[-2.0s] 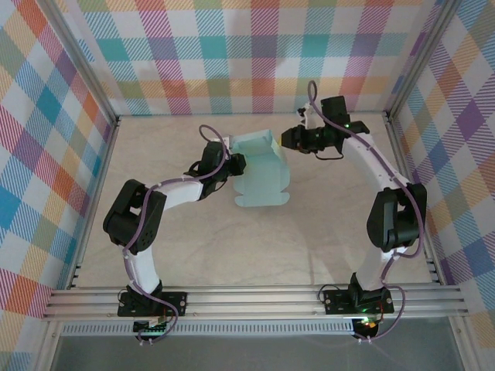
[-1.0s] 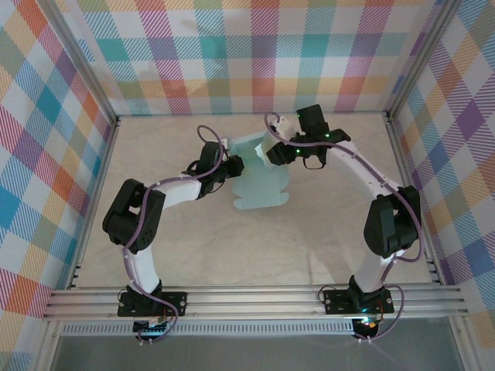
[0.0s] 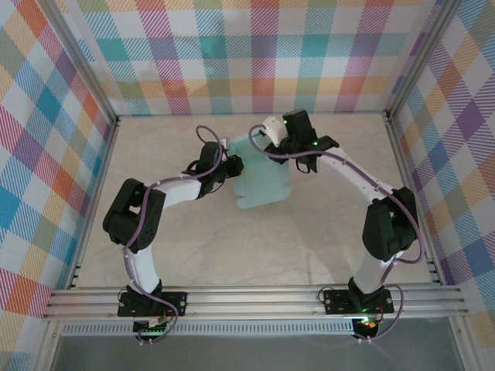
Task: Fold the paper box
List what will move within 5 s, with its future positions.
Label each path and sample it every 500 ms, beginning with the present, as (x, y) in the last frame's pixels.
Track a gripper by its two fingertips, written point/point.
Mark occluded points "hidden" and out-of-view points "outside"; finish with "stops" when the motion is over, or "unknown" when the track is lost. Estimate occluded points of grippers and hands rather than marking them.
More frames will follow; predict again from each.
robot's right gripper: (267, 149)/(272, 144) (269, 143)/(272, 140) (269, 142)/(272, 139) (271, 139)/(273, 137) (268, 139)/(272, 135) (271, 135)/(271, 135) (269, 135)/(271, 133) (271, 133)/(271, 133) (268, 136)/(274, 131) (261, 147)/(275, 136) (260, 155)/(277, 143)

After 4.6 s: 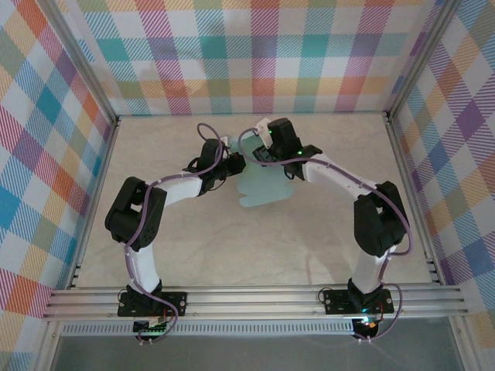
robot's right gripper: (260, 150)/(276, 138) (261, 154)/(277, 143) (268, 151)/(288, 138) (269, 152)/(285, 140) (269, 147)/(279, 139) (267, 147)/(275, 139) (271, 137)/(271, 136) (270, 137)/(272, 134) (268, 133)/(271, 130) (267, 135)/(273, 128) (256, 148)/(274, 132)

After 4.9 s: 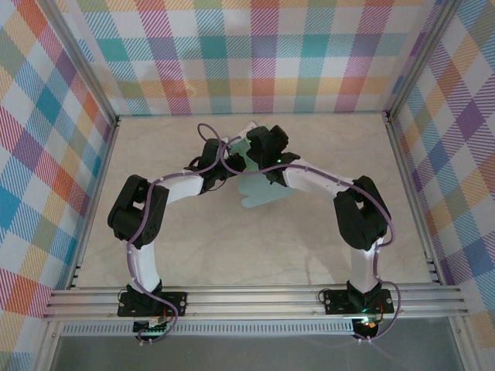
light blue paper box: (262, 166) (261, 168) (259, 170) (235, 194) (226, 207) (229, 202) (230, 202) (230, 201) (235, 196) (248, 182) (260, 168)
robot's left gripper: (244, 163)/(244, 163) (244, 161)/(245, 161) (240, 162)/(241, 162) (217, 181)/(218, 181) (209, 201)/(209, 201) (209, 191)/(219, 196) (199, 160)/(219, 168) (141, 187)/(169, 177) (158, 200)/(183, 189) (183, 194)/(208, 185) (211, 207)/(230, 201)
robot's right gripper: (258, 147)/(274, 132) (260, 146)/(282, 129) (281, 138)/(306, 129) (278, 146)/(301, 138) (274, 156)/(296, 149) (274, 158)/(296, 151) (263, 168)/(283, 159) (230, 185)/(248, 174) (256, 179)/(277, 174) (279, 182)/(302, 180) (287, 160)/(294, 159)

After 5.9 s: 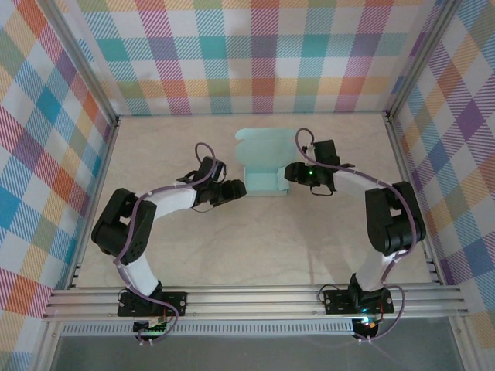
robot's left gripper: (228, 196)/(242, 191) (239, 180)/(246, 176) (243, 183)/(247, 180) (244, 181)/(247, 179) (244, 180)/(247, 179) (246, 181)/(249, 179) (246, 182)/(250, 180) (246, 182)/(250, 180) (247, 183)/(251, 181) (245, 184)/(252, 180) (246, 178)/(251, 176)
robot's right gripper: (286, 174)/(296, 176) (287, 173)/(294, 176) (285, 176)/(289, 177) (283, 175)/(285, 176) (283, 175)/(285, 175) (284, 184)/(287, 183) (286, 180)/(287, 180) (287, 180)/(288, 180) (275, 175)/(290, 171) stops

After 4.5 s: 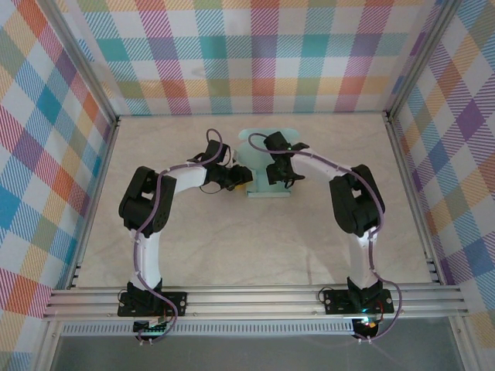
robot's left gripper: (245, 184)/(252, 180) (246, 178)/(251, 176) (249, 178)/(254, 176) (244, 177)/(250, 175) (247, 181)/(250, 180) (247, 181)/(249, 180) (242, 180)/(245, 181) (242, 184)/(245, 185) (238, 181)/(239, 181) (234, 183)/(240, 185) (229, 182)/(244, 184)

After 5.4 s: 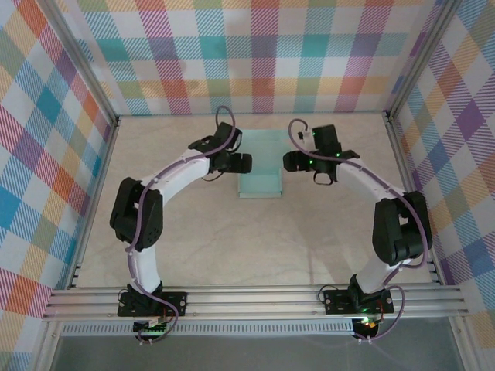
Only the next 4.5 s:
robot's left gripper: (222, 163)/(245, 165) (217, 123)/(239, 131) (218, 129)/(239, 139) (218, 130)/(239, 140) (219, 131)/(239, 142) (226, 146)/(236, 154) (230, 156)/(234, 160) (234, 157)/(234, 157) (238, 154)/(238, 154) (245, 155)/(245, 155)
robot's right gripper: (287, 161)/(305, 159) (284, 147)/(296, 139) (281, 145)/(285, 140) (284, 151)/(285, 149) (284, 152)/(285, 152) (285, 158)/(285, 158) (284, 158)/(285, 158) (284, 158)/(284, 158) (285, 153)/(285, 153) (287, 152)/(288, 151)

